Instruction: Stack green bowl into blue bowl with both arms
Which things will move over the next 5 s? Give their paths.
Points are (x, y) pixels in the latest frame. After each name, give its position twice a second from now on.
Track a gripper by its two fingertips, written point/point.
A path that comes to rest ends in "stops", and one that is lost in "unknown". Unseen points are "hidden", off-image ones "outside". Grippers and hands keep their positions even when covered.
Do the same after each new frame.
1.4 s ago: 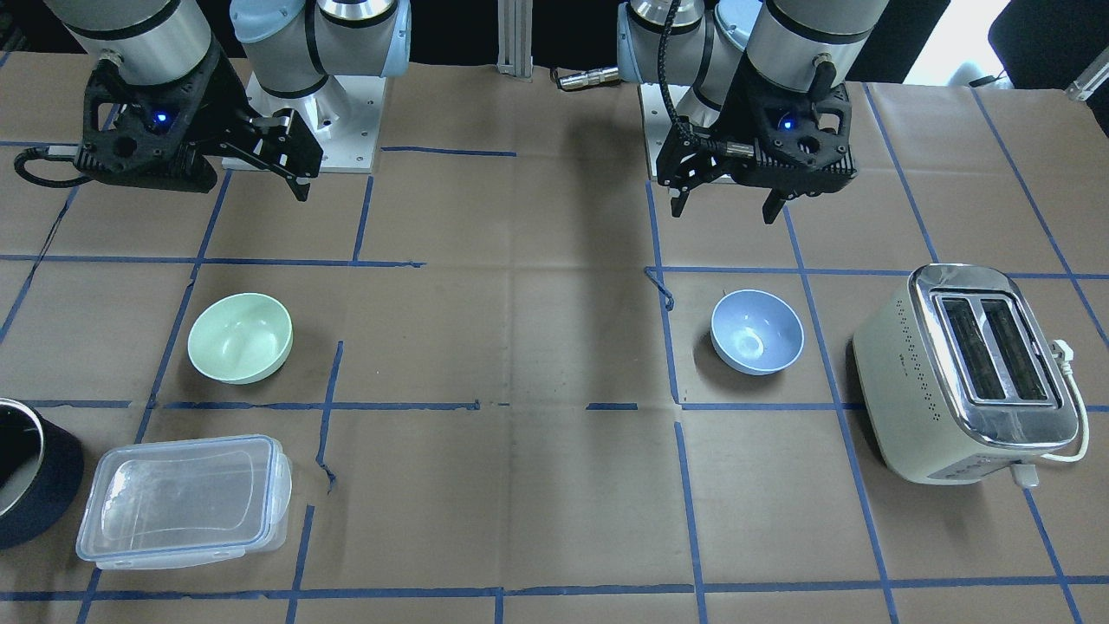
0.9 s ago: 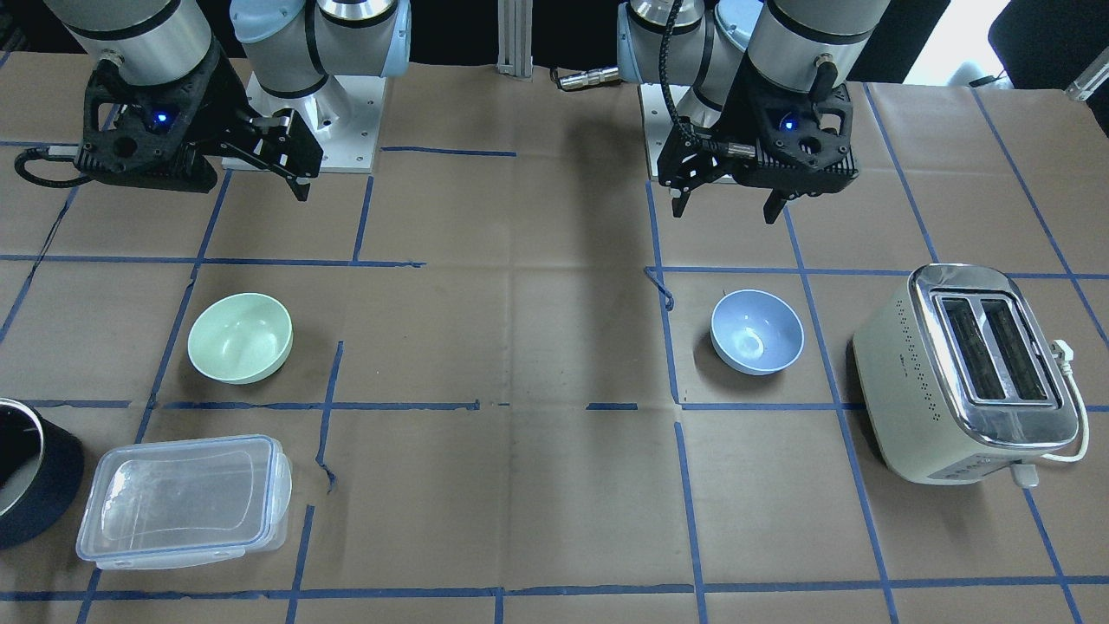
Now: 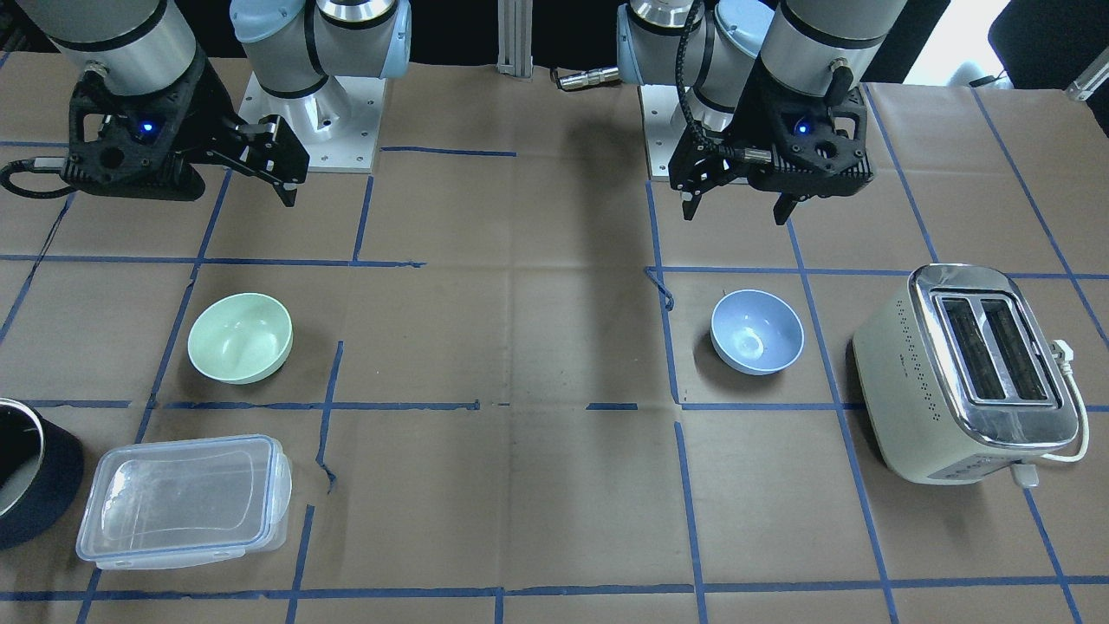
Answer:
green bowl: (239, 338) (239, 338) (239, 338) (239, 338) (239, 338) (236, 337) (229, 335) (222, 333) (212, 316) (200, 290) (208, 274)
blue bowl: (757, 331) (757, 331) (757, 331) (758, 331) (761, 332) (734, 340) (672, 357) (610, 374) (568, 383) (537, 389) (513, 393)
robot's left gripper: (772, 219)/(690, 215) (785, 249)/(712, 244) (761, 299)/(703, 293) (741, 335)/(693, 330) (724, 340)/(711, 339) (717, 346)/(714, 346) (647, 360)/(643, 360) (523, 369)/(520, 369) (479, 379)/(476, 379) (476, 379)/(453, 374) (511, 366)/(447, 352)
robot's right gripper: (288, 199)/(199, 193) (197, 208)/(109, 208) (106, 216)/(28, 218) (160, 252)/(90, 253) (209, 315)/(145, 316) (224, 329)/(164, 329) (195, 332)/(175, 332) (169, 331)/(166, 331) (121, 295)/(117, 295) (123, 272)/(118, 272) (138, 275)/(134, 276)

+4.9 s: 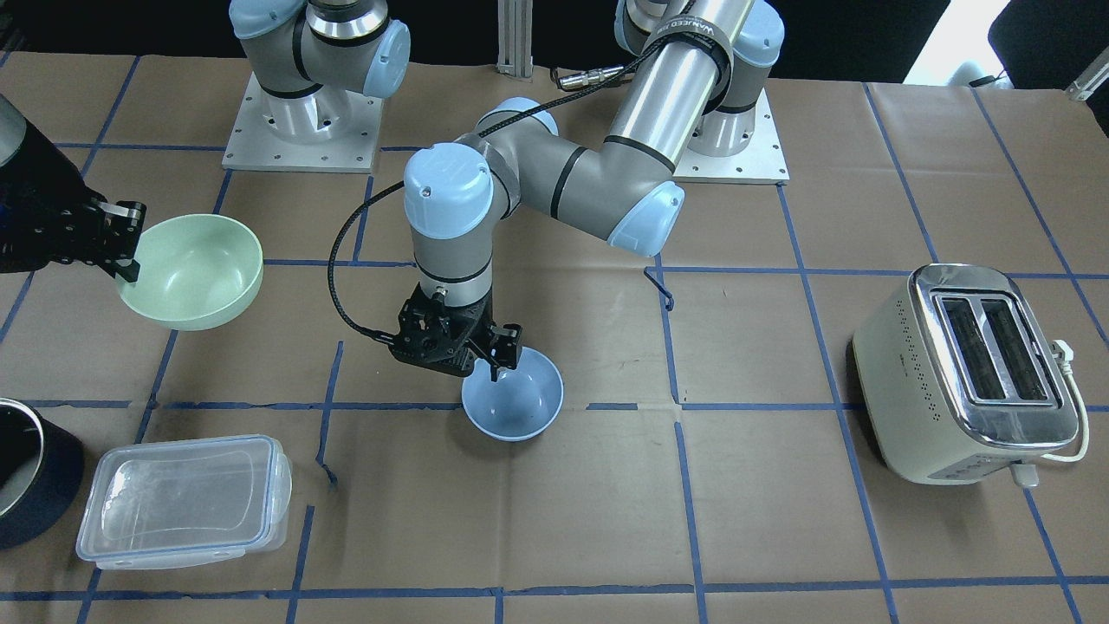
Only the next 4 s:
green bowl: (191, 270) (268, 286) (346, 301) (414, 319) (448, 342) (481, 366) (513, 388) stops
robot's left gripper: (496, 372)/(442, 360) (605, 305)/(529, 296) (714, 238)/(632, 232) (769, 229)/(687, 225) stops
robot's right gripper: (136, 274)/(131, 274) (169, 287)/(165, 287) (306, 308)/(303, 308) (449, 312)/(446, 312) (475, 336)/(472, 336) (468, 365)/(465, 365) (472, 373)/(459, 372) (478, 361)/(416, 356) (405, 267)/(325, 262)

